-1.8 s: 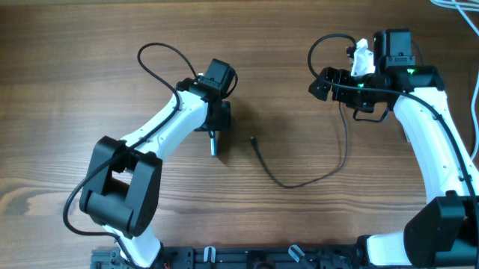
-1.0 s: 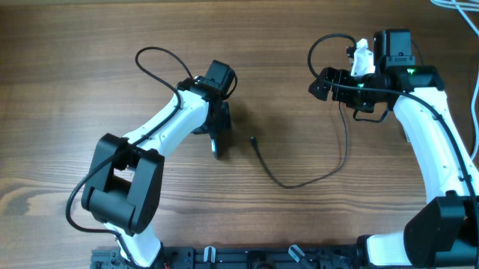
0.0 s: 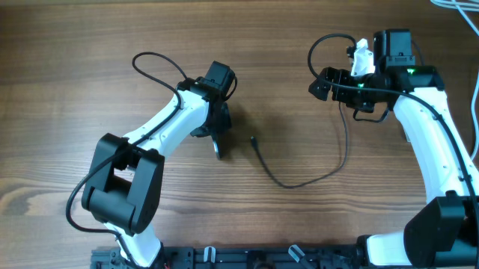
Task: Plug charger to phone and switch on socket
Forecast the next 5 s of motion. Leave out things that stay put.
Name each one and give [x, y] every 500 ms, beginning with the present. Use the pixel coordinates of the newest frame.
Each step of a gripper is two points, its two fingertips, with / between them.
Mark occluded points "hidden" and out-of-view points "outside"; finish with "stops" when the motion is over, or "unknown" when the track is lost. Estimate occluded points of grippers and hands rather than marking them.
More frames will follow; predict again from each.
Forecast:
blue-screen Galaxy phone: [213, 136] [214, 118] [215, 99] [213, 92] [190, 88] [178, 90] stops
robot's left gripper: [211, 129]/[215, 128] [214, 129]/[215, 128] [218, 97]/[219, 97] [216, 87]/[216, 86] [184, 75]/[184, 75] [180, 89]/[180, 88] stops
robot's right gripper: [311, 89]/[342, 98] [311, 89]/[342, 98] [298, 108]/[304, 109] [269, 134]/[269, 134] [261, 156]/[269, 151] [284, 160]/[297, 154] [262, 156]/[275, 149] [289, 149]/[303, 144] [257, 137]/[270, 131] [253, 148]/[263, 142] [262, 150]/[269, 147]

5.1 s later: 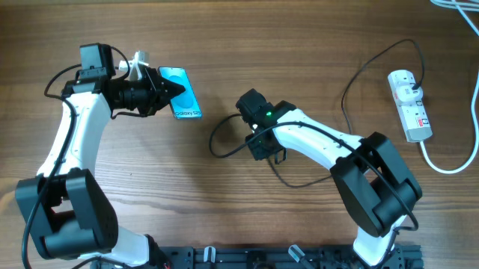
blue-screen Galaxy phone: [180, 93] [180, 93] [181, 70] [184, 45] [179, 47] [175, 50] [175, 52] [176, 53] [192, 49] [191, 46] [183, 45]
black charger cable: [349, 126] [349, 126] [332, 124] [309, 118] [311, 117] [314, 117] [314, 117] [312, 116] [308, 111] stops
robot's left gripper: [183, 90]/[183, 90] [183, 90]/[183, 89] [186, 67]/[186, 66] [191, 44]/[191, 43] [178, 41]/[178, 41] [179, 46]/[179, 45] [180, 48]/[180, 48] [181, 49]/[181, 49] [198, 46]/[198, 45] [196, 42]/[196, 42] [187, 42]/[187, 42]
robot's right gripper: [263, 150]/[268, 147] [261, 146]/[262, 145] [249, 143]/[250, 143] [203, 130]/[204, 129] [209, 125]/[209, 125] [210, 128]/[210, 128] [210, 127]/[210, 127] [209, 125]/[209, 125] [202, 112]/[202, 112] [201, 108]/[202, 108] [201, 107]/[201, 107]

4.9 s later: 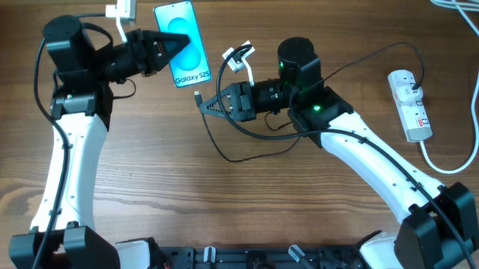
robot's right gripper: [202, 108]/[202, 108] [200, 106]/[200, 106] [200, 107]/[200, 107] [199, 106]/[200, 106] [199, 105]/[199, 105] [199, 105]/[199, 105] [199, 106]/[199, 106] [203, 96]/[203, 96] [204, 101]/[204, 101] stops

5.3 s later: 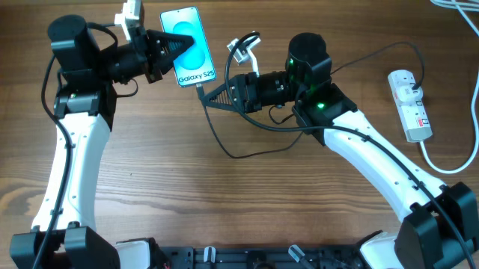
blue-screen Galaxy phone: [188, 47] [187, 49] [186, 48] [191, 53] [200, 58] [198, 56] [198, 57] [199, 59] [201, 62] [204, 66] [214, 72]
black charger cable: [311, 107] [311, 108] [310, 108] [312, 110] [314, 113] [313, 111] [312, 112] [313, 113] [314, 114] [315, 116] [318, 117]
robot's left gripper: [192, 43]/[192, 42] [193, 45]/[193, 45] [192, 47]/[192, 47] [205, 57]/[205, 57] [203, 53]/[203, 52] [203, 52]/[203, 52] [201, 51]/[201, 51] [200, 51]/[200, 50] [207, 58]/[207, 58] [207, 60]/[207, 60] [221, 71]/[221, 71]
robot's right gripper: [204, 100]/[204, 100] [201, 101]/[201, 102] [199, 95]/[199, 95] [209, 72]/[214, 72] [207, 114]/[206, 109] [205, 109]/[205, 108] [201, 106]/[201, 106] [200, 102]/[201, 103] [208, 72]/[215, 76] [225, 78]/[228, 76] [224, 96]/[227, 96]

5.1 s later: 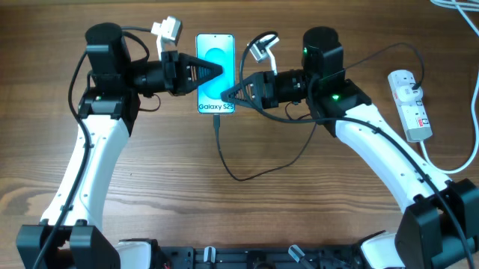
blue-screen Galaxy phone: [216, 73] [216, 73] [219, 75] [220, 78] [228, 86] [234, 107] [234, 118] [232, 120] stops
black charger cable: [318, 117] [318, 117] [319, 118] [320, 119] [324, 119] [328, 121] stops
robot's left gripper: [221, 70]/[221, 70] [221, 70]/[221, 70] [226, 73]/[226, 73] [225, 73]/[227, 69] [187, 70]/[191, 54] [159, 87]/[175, 62] [154, 87]/[172, 62] stops
robot's right gripper: [223, 98]/[224, 97] [222, 96]/[222, 95] [223, 99]/[223, 99] [223, 100]/[223, 100] [232, 106]/[233, 106] [235, 123]/[236, 123] [236, 131]/[237, 132] [233, 134]/[234, 134] [230, 132]/[238, 135] [227, 132]/[242, 136] [227, 131]/[243, 135]

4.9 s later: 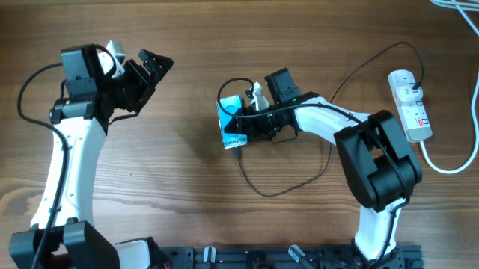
robot's right gripper: [227, 131]/[243, 135] [230, 132]/[250, 139] [262, 99]/[299, 96] [356, 60]/[395, 71] [438, 76]/[473, 100] [438, 103]/[466, 129] [424, 104]/[452, 126] [421, 105]/[449, 127] [421, 102]/[449, 124] [417, 100]/[443, 121] [414, 104]/[441, 126]

